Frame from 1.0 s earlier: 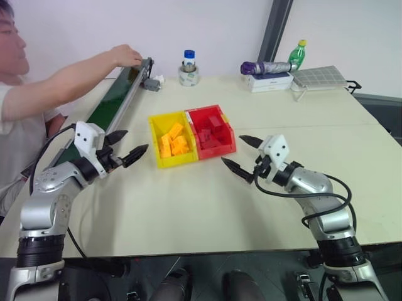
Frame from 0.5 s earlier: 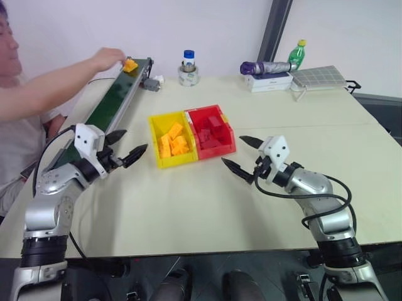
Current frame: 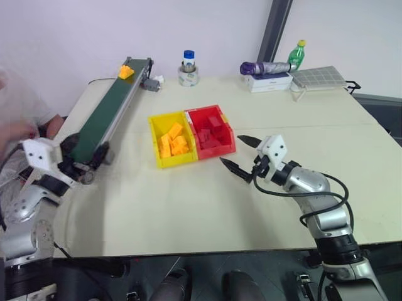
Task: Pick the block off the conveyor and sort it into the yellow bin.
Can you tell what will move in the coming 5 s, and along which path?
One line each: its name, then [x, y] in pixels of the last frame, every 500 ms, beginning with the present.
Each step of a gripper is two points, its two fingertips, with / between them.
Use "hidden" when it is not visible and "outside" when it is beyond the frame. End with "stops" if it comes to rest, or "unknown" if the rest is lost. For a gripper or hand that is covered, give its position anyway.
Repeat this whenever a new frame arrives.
yellow toy block: [126, 73] [124, 78] [116, 86] [111, 94] [106, 102] [97, 113] [91, 122] [81, 134] [86, 141] [156, 117] [167, 129]
left gripper: [80, 133]/[108, 142] [46, 153]/[77, 152] [46, 148]/[78, 147] [45, 147]/[77, 145] [44, 137]/[75, 137] [53, 125]/[83, 125] [57, 122]/[86, 123] [65, 129]/[94, 130] [78, 134]/[96, 133] [153, 110]/[167, 109] [156, 99]/[179, 100]
right gripper: [219, 157]/[237, 136] [217, 157]/[235, 136] [217, 157]/[234, 136] [214, 160]/[231, 138] [211, 163]/[227, 138] [212, 162]/[228, 138] [213, 161]/[230, 138] [214, 161]/[231, 137] stops

